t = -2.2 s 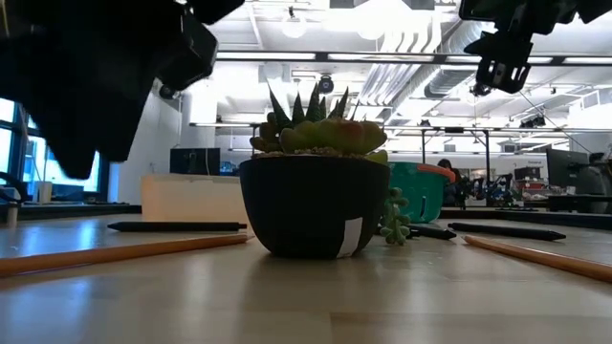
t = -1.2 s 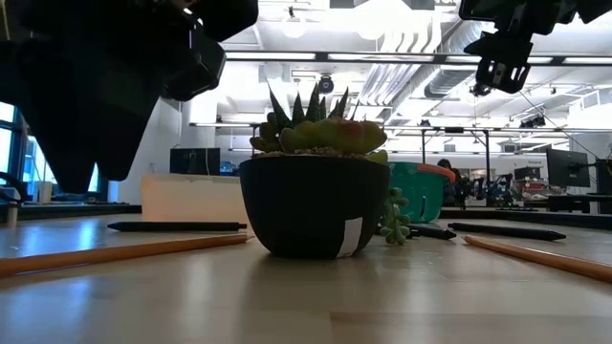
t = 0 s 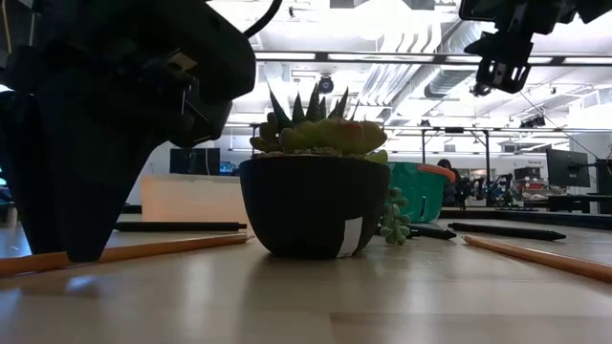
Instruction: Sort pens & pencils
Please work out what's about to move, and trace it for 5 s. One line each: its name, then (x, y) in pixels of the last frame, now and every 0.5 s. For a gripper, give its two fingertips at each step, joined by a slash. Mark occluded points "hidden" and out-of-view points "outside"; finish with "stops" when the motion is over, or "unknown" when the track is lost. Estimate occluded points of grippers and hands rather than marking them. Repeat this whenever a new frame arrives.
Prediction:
orange wooden pencil: (107, 254) (107, 254) (107, 253) (106, 252) (106, 252) (106, 252) (100, 251) (92, 249) (97, 246) (108, 241) (114, 222)
robot's left gripper: (67, 237)/(97, 233) (57, 237)/(74, 236) (52, 237)/(65, 237) (57, 237)/(77, 238) (71, 235)/(93, 235) (79, 234)/(93, 234) (65, 239)/(70, 240) (61, 239)/(62, 240) (82, 230)/(82, 230) (86, 223)/(86, 223) (103, 195)/(103, 195)

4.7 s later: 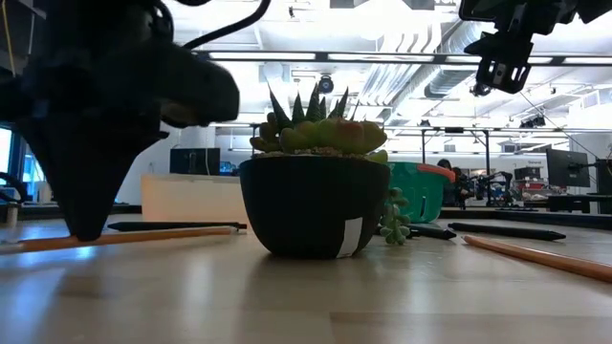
orange wooden pencil: (113, 239) (115, 211) (126, 149) (145, 112) (155, 98) (171, 84) (188, 87) (204, 102) (221, 117) (221, 134) (215, 158)
robot's left gripper: (101, 214)/(101, 214) (104, 186)/(104, 186) (118, 126)/(118, 126) (135, 92)/(135, 92) (141, 80)/(141, 80) (152, 67)/(152, 67) (169, 72)/(169, 72) (197, 93)/(197, 93) (211, 106)/(211, 106) (213, 118)/(213, 118) (206, 147)/(206, 147)

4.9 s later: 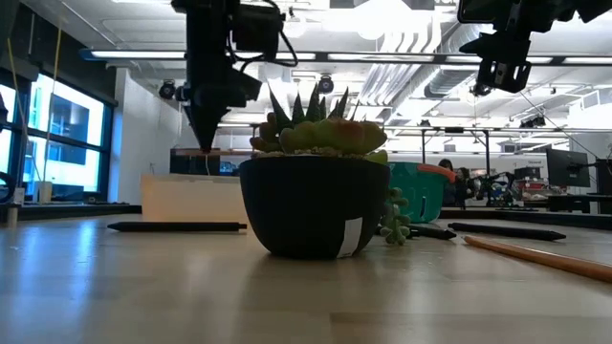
orange wooden pencil: (215, 154) (212, 176) (213, 195) (213, 197) (211, 215) (210, 221) stops
robot's left gripper: (206, 141)/(206, 141) (204, 163)/(204, 163) (207, 179)/(207, 179) (208, 182)/(208, 182) (207, 182)/(209, 182) (209, 178)/(212, 179) (215, 161)/(218, 162) (246, 119)/(250, 118) (278, 67)/(282, 64) (277, 28)/(280, 23) (260, 5)/(262, 0)

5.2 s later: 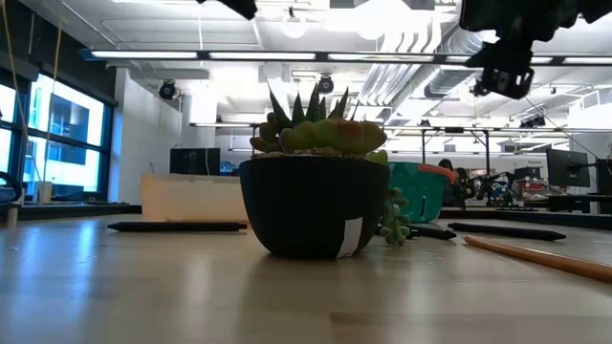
robot's left gripper: (253, 4)/outside outside outside (202, 2)/outside (199, 6)/outside (195, 5)/outside outside stops
robot's right gripper: (472, 35)/(467, 66) (465, 55)/(471, 85) (488, 60)/(502, 95) (472, 70)/(499, 105) (480, 112)/(522, 136) (520, 148)/(577, 165) (526, 148)/(589, 164) (515, 153)/(579, 174) (551, 182)/outside (553, 209)/outside (555, 214)/outside

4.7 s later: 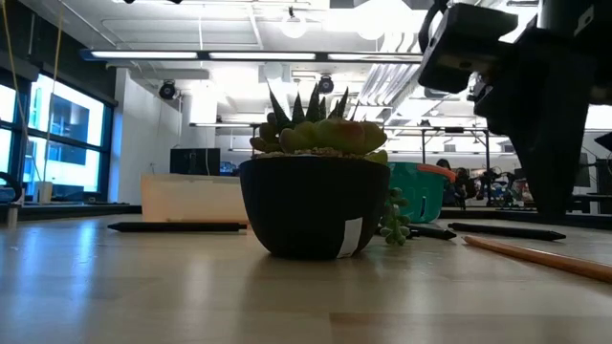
orange wooden pencil: (557, 260) (557, 260) (557, 260) (557, 260) (557, 260) (557, 260) (557, 261) (565, 259) (573, 258) (577, 257) (582, 253)
robot's right gripper: (555, 220)/outside (559, 207)/outside (566, 228)/outside (569, 234)/outside (551, 239)/(607, 247) (571, 268)/outside outside outside outside outside outside

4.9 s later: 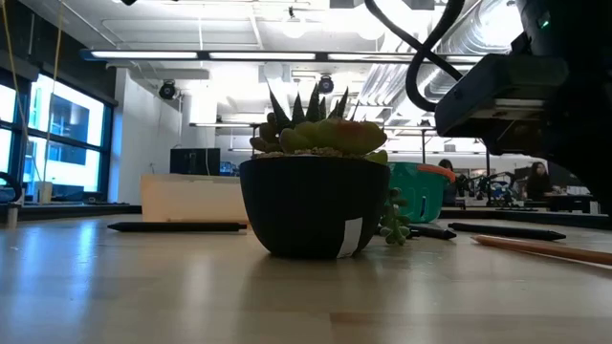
orange wooden pencil: (581, 254) (586, 249) (591, 245) (592, 244) (596, 248) (598, 237) (599, 225) (599, 195) (590, 144) (560, 107) (500, 88)
robot's right gripper: outside outside outside outside outside outside outside outside outside outside (514, 87)/(514, 87)

